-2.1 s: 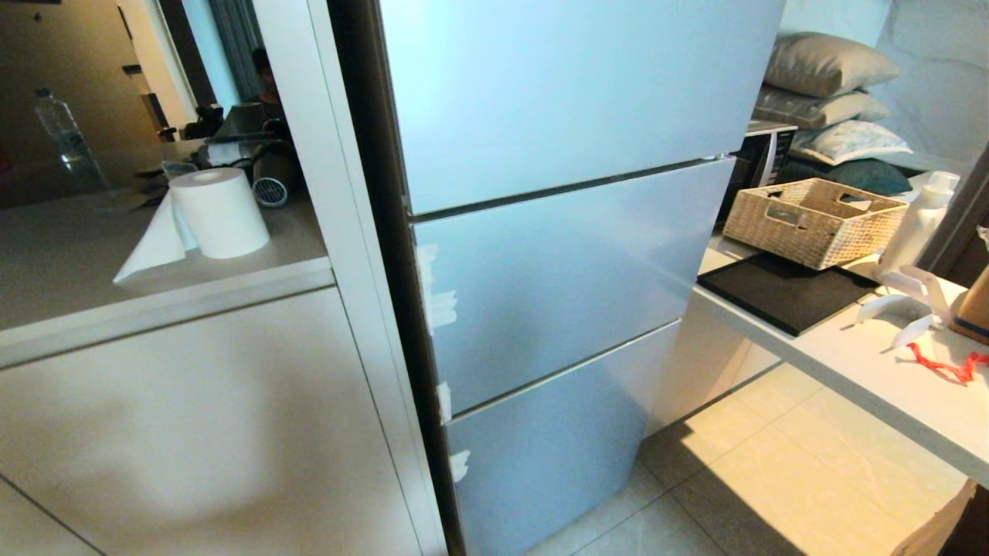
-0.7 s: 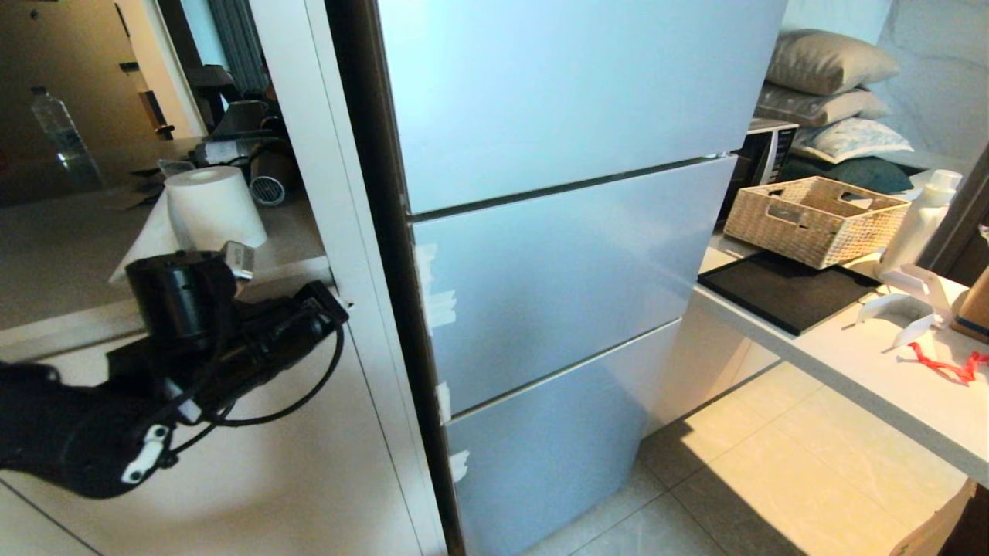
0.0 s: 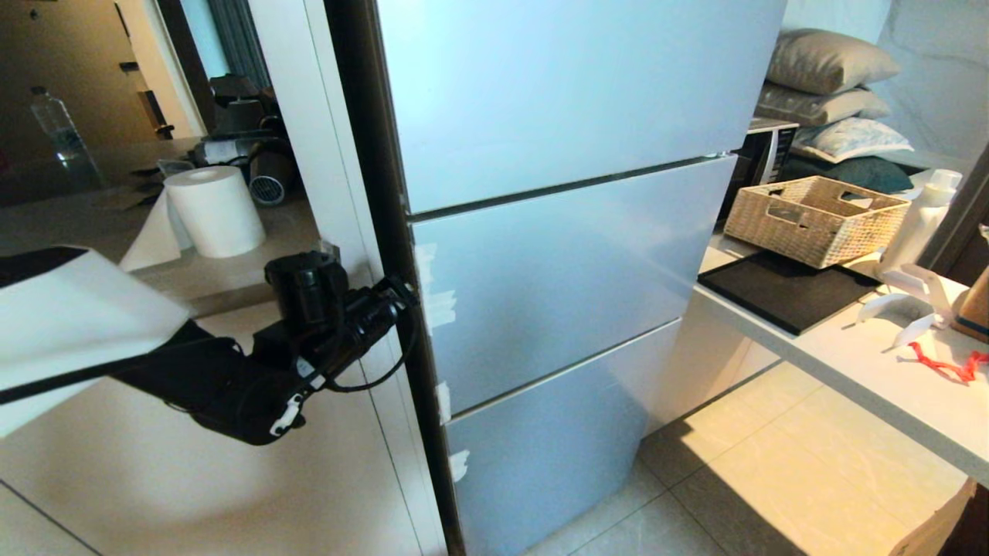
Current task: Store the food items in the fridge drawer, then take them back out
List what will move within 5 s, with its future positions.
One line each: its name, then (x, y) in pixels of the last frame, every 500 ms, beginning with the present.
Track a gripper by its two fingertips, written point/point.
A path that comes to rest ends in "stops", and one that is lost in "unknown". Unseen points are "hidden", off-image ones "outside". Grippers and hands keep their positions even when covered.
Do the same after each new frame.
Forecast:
silver fridge door with tape: (567, 281) (567, 281) (567, 281) (578, 295) (598, 307) (669, 322) (806, 339) (841, 336) (840, 327) (839, 317) (839, 317)
robot's left gripper: (397, 272)/(398, 271) (414, 278)/(415, 277) (421, 288)/(422, 287) (437, 301)/(438, 300) (466, 329)/(468, 328) (508, 401)/(510, 401) (448, 356)/(450, 356) (161, 252)/(164, 251) outside outside outside

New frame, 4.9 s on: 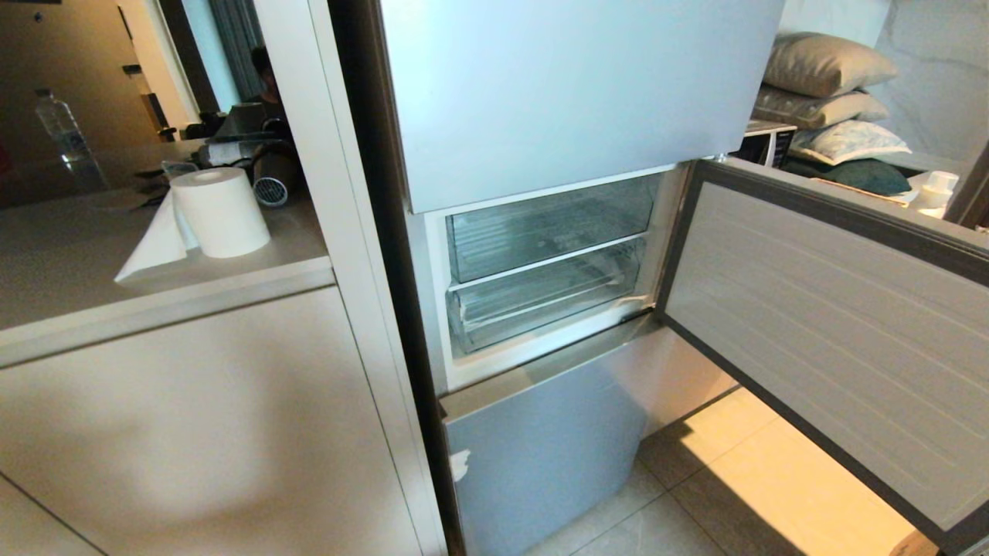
silver fridge door with tape: (839, 317) (843, 317) (896, 327) (923, 331) (940, 334) stops
clear plastic fridge drawer: (544, 295) (548, 295) (607, 298) (662, 304) (695, 307) stops
robot's right gripper: outside outside outside outside outside (830, 418)/(871, 411) (682, 361)/(730, 356) (606, 323)/(658, 318) (585, 313)/(637, 311) (578, 302)/(630, 301) (576, 303)/(604, 302)

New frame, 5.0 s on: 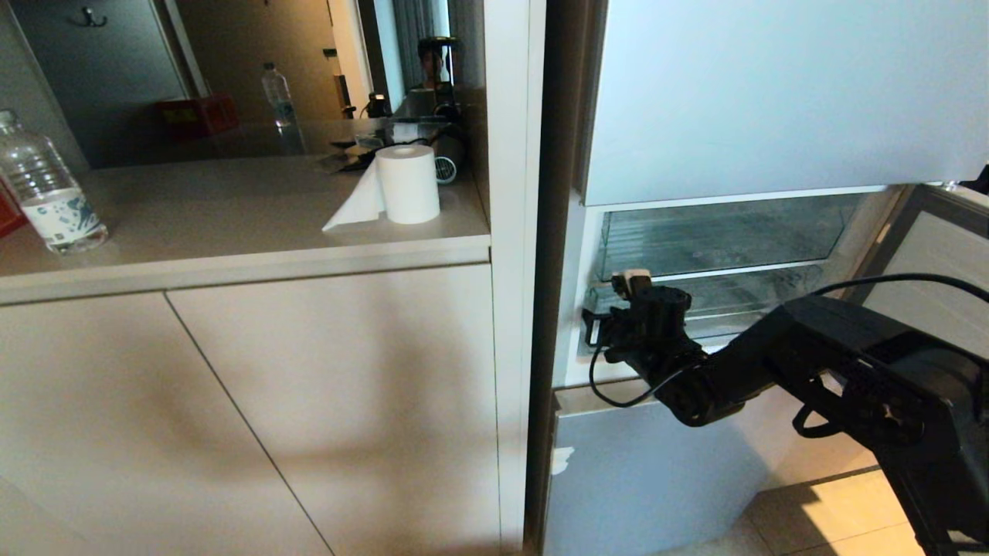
clear plastic fridge drawer: (695, 307) (696, 308) (703, 314) (716, 328) (720, 334) (722, 335) (722, 335) (733, 348) (748, 365) (753, 371) (757, 376)
robot's right gripper: (576, 303)/(604, 302) (579, 303)/(582, 303) (585, 320)/(588, 320) (599, 357)/(615, 356) (634, 384)/(684, 379) (685, 304)/(723, 306) (688, 292)/(690, 292) (675, 319)/(676, 319) (696, 345)/(698, 345) (731, 369)/(733, 369) (722, 322)/(724, 322)

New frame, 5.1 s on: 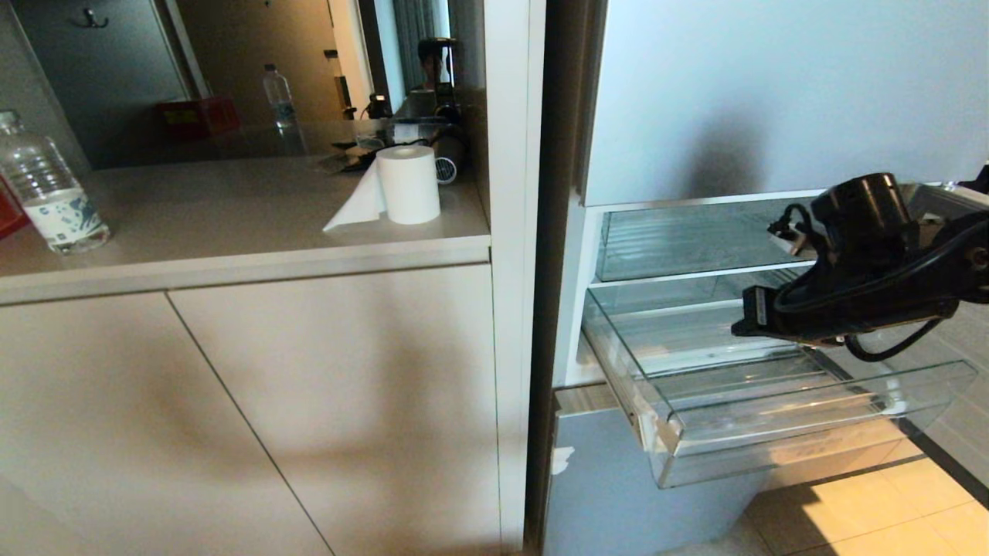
silver fridge door with tape: (940, 329) (940, 329) (940, 329) (940, 329) (940, 329) (916, 326) (827, 306) (786, 294) stops
clear plastic fridge drawer: (757, 377) (757, 377) (757, 377) (757, 377) (757, 377) (704, 367) (570, 343) (524, 343) stops
robot's right gripper: (723, 320)/(724, 320) (806, 321)/(808, 322) outside outside outside outside outside outside outside outside outside

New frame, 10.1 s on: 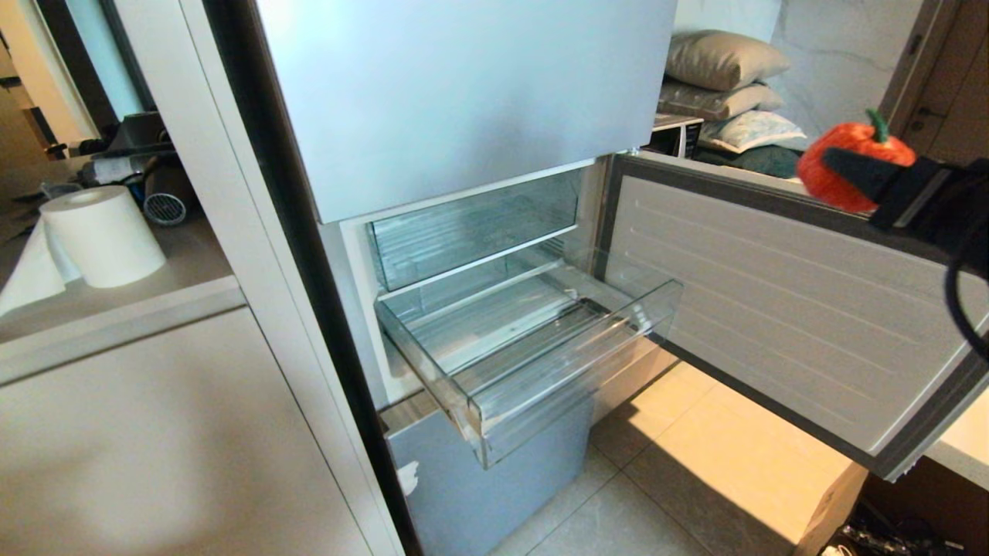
red-orange bell pepper: (855, 167) (645, 226) (564, 273) (555, 292) (553, 331) stops
robot's right gripper: (827, 142)/(880, 153) (615, 207)/(655, 212) (540, 261)/(576, 262) (526, 276)/(567, 277) (530, 254)/(584, 257) (645, 141)/(723, 161) outside outside outside outside outside

